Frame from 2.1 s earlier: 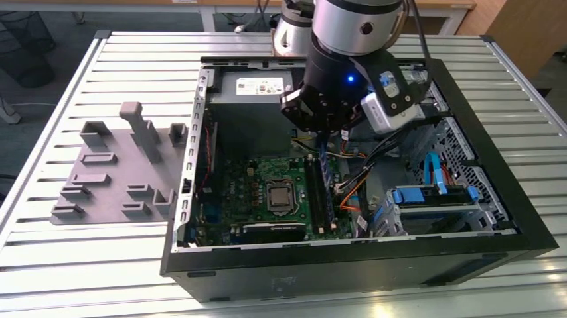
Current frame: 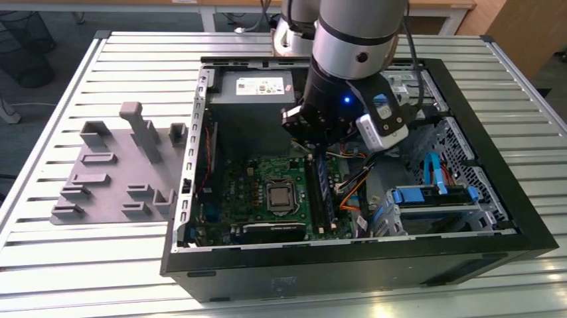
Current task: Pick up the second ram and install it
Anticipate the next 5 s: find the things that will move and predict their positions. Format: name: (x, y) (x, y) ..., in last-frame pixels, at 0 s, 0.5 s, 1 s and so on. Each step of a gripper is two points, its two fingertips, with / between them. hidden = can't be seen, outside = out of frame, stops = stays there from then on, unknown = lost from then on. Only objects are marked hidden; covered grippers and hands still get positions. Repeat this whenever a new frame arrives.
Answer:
RAM stick: (322, 173) (321, 175) (321, 177) (320, 178) (320, 179) (321, 179) (321, 182) (322, 184) (320, 186) stops
gripper: (317, 155)/(314, 155) (316, 157)/(314, 157) (316, 159)/(313, 159) (315, 161)/(313, 161) (315, 161)/(313, 161) (316, 162)/(314, 162) (317, 164)/(315, 164) (316, 167)/(314, 167) (316, 170)/(314, 170) stops

